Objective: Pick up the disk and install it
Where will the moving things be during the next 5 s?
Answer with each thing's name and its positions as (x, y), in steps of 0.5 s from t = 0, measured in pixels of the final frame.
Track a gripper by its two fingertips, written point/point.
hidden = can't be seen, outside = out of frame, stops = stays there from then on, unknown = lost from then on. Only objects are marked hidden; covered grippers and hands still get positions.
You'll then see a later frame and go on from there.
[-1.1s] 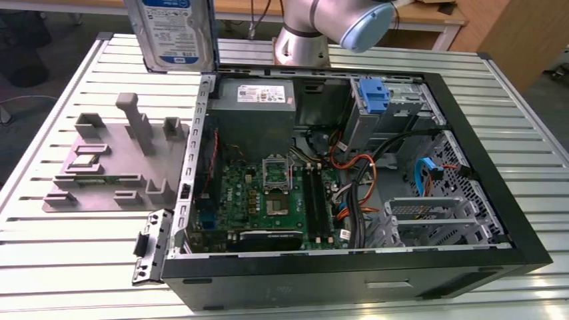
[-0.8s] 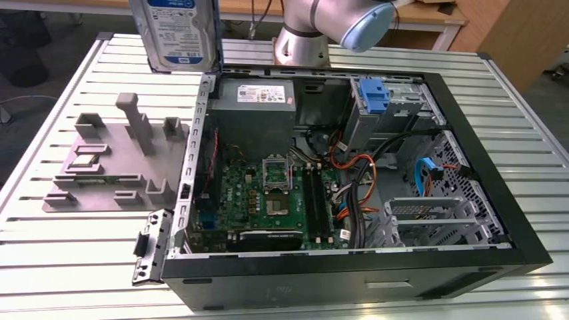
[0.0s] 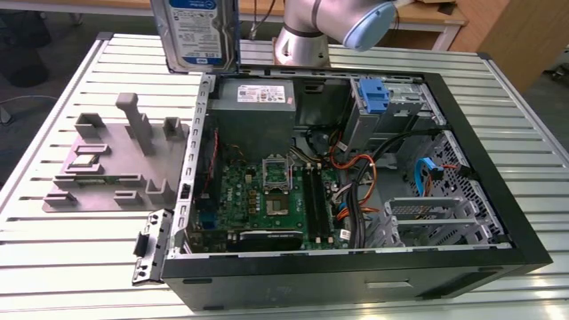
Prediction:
hard disk in blue caddy: (196, 28) (208, 28) (220, 28) (232, 29) (243, 29) (251, 29) (260, 29) (269, 30) (275, 30) (280, 30) (284, 30)
gripper: outside outside outside outside outside outside outside/(262, 0) outside/(272, 1) outside/(276, 1) outside/(277, 1) outside/(288, 2)

